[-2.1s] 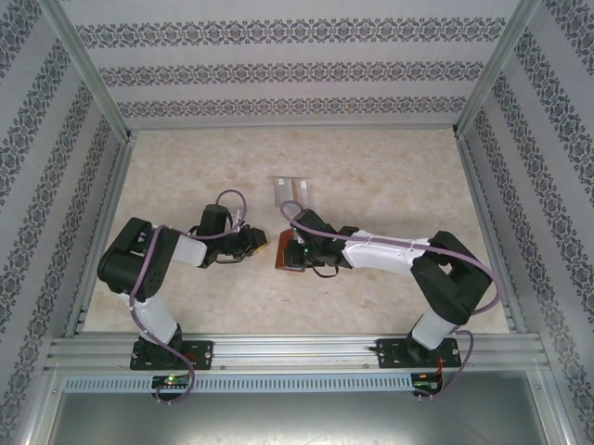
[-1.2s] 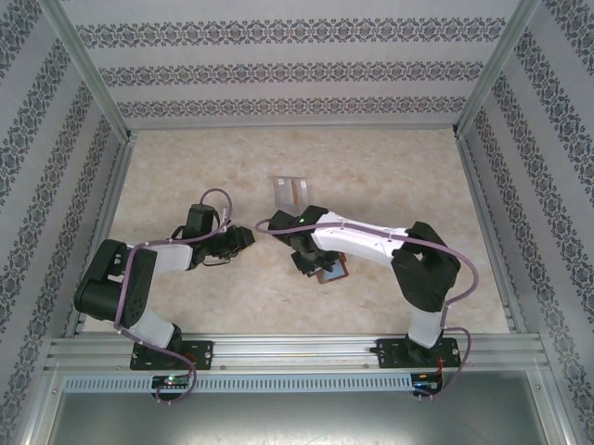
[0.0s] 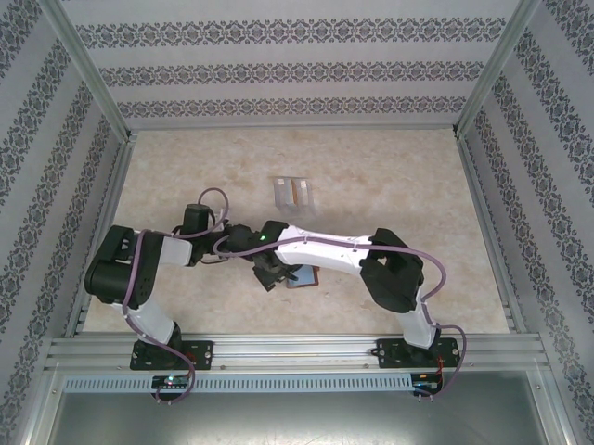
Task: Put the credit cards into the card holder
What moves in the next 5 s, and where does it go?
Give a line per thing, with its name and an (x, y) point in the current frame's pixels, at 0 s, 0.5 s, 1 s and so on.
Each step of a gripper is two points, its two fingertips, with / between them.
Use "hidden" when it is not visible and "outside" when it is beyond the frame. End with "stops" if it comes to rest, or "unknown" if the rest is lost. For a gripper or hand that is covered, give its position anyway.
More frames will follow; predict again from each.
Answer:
brown card holder with blue sleeves: (302, 270) (282, 278) (271, 276) (259, 273) (252, 268) (245, 263) (244, 261) stops
robot's left gripper: (251, 243)/(256, 237) (235, 235)/(240, 229) (233, 238)/(241, 227) (227, 239)/(236, 227) (220, 234)/(233, 220) (220, 242)/(234, 228) (224, 245)/(239, 233) (227, 245)/(242, 233) (227, 245)/(240, 234) (228, 243)/(240, 232) (224, 241)/(238, 229)
robot's right gripper: (274, 280)/(291, 267) (254, 290)/(272, 272) (247, 295)/(266, 269) (232, 288)/(248, 262) (228, 285)/(243, 261) (231, 281)/(243, 260) (232, 282)/(244, 262) (228, 251)/(241, 239) (227, 245)/(238, 239) (227, 242)/(237, 242) (226, 239)/(235, 241)

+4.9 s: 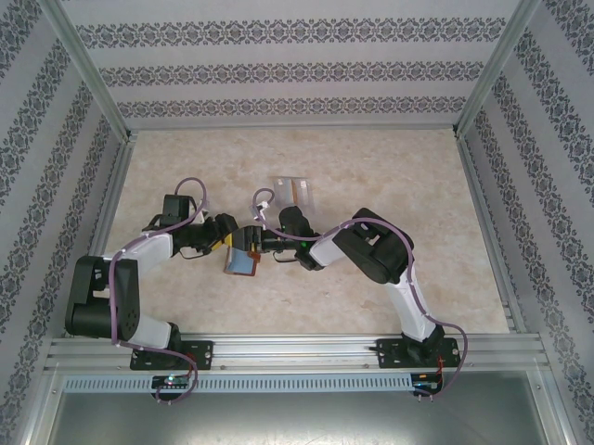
brown card holder with blue sleeves: (242, 258) (238, 261) (243, 262) (256, 258) (268, 252) (272, 250) (277, 250) (284, 246) (289, 245) (291, 243) (301, 239)
robot's left gripper: (225, 241)/(238, 229) (223, 246)/(233, 238) (228, 245)/(230, 244) (248, 248)/(249, 246) (257, 242)/(259, 240) (258, 236)/(268, 225) (243, 241)/(257, 229) (241, 244)/(258, 235) (241, 244)/(258, 236) (240, 249)/(257, 240) (241, 249)/(258, 240)
robot's right gripper: (226, 239)/(235, 241) (221, 241)/(230, 243) (227, 240)/(236, 241) (253, 250)/(264, 251) (262, 255)/(269, 254) (269, 260)/(284, 257) (269, 257)/(289, 254) (270, 245)/(295, 242) (276, 253)/(300, 249) (273, 249)/(297, 244) (275, 242)/(291, 239)

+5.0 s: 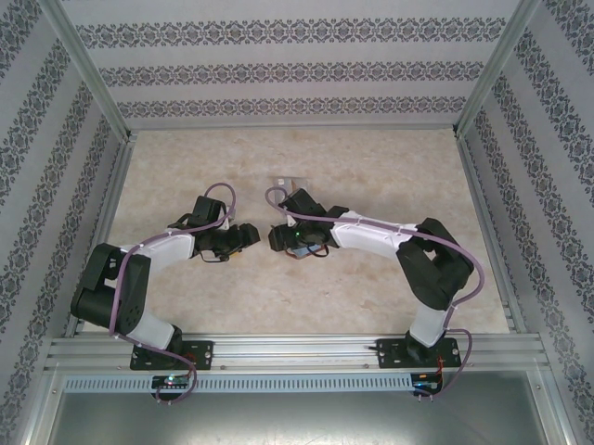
brown card holder with blue sleeves: (301, 239) (293, 243) stops
clear plastic card stand: (293, 195) (293, 195) (293, 195) (293, 195) (293, 195) (293, 195) (293, 195) (293, 195) (287, 195) (283, 195) (281, 195)
orange credit card with black stripe: (294, 192) (294, 192) (294, 192) (294, 192) (294, 192) hidden hidden hidden hidden (281, 192) (282, 192)
robot's left gripper: (241, 249)/(258, 240) (245, 247)/(260, 238) (254, 235)/(263, 228) (268, 238)/(273, 233) (269, 242)/(274, 236) (271, 232)/(278, 226) (271, 234)/(278, 228) stops
robot's right gripper: (275, 242)/(291, 239) (258, 252)/(275, 248) (260, 252)/(274, 250) (260, 250)/(274, 250) (268, 232)/(283, 232) (290, 187)/(309, 189) (283, 193)/(302, 194) (275, 193)/(296, 195) (272, 192)/(288, 195) (277, 193)/(283, 194) (281, 193)/(282, 194)

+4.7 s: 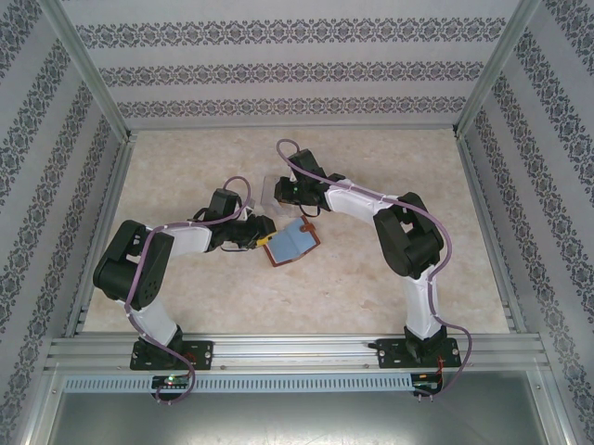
robot's right gripper: (278, 193)/(282, 194) (281, 192)/(281, 192) (281, 190)/(286, 191) (273, 190)/(289, 193) (268, 193)/(282, 196) (264, 191)/(279, 195) (265, 191)/(275, 194) (267, 192)/(271, 193) (268, 193)/(269, 193) (272, 189)/(272, 189) (260, 186)/(278, 191)

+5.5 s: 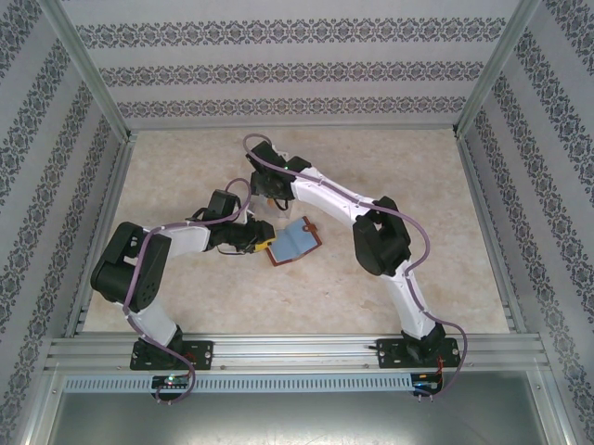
clear plastic card stand: (271, 196) (270, 196) (270, 196) (268, 195) (265, 195) (265, 195) (263, 194) stops
orange credit card with black stripe: (271, 193) hidden hidden hidden (265, 192) (265, 192) (263, 191) (270, 201) (283, 218) (297, 235) (298, 238)
robot's right gripper: (260, 186)/(281, 190) (260, 192)/(278, 194) (258, 191)/(273, 191) (258, 190)/(270, 191) (256, 189)/(266, 190) (257, 188)/(265, 189) (259, 187)/(262, 187) (261, 187)/(261, 187) (281, 181)/(281, 181) (303, 229)/(303, 229) (301, 232)/(301, 232)

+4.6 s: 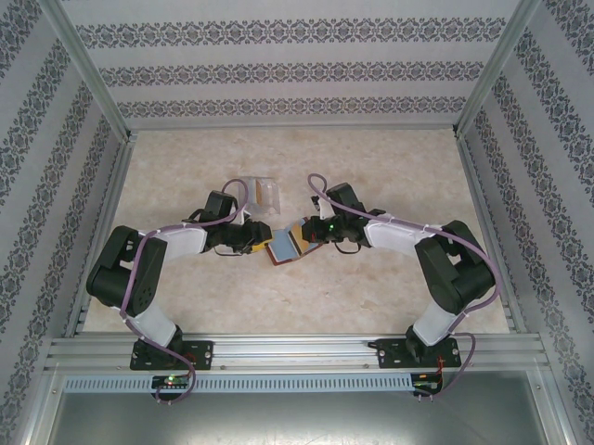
brown card holder with blue sleeves: (292, 242) (290, 242) (288, 243) (287, 243) (285, 243) (285, 243) (284, 243) (284, 244) (284, 248) (282, 250) (280, 252)
orange credit card with black stripe: (300, 238) (298, 238) (296, 238) (294, 237) (292, 237) (291, 236) (289, 237) (287, 239) (283, 245) (280, 247) (277, 249)
robot's right gripper: (303, 234)/(303, 234) (303, 234)/(303, 234) (302, 235)/(302, 235) (300, 234)/(300, 234) (298, 234)/(298, 234) (295, 233)/(295, 233) (295, 233)/(295, 233) (288, 239)/(288, 239) (288, 243)/(288, 243) (286, 246)/(286, 246) (281, 249)/(281, 249)

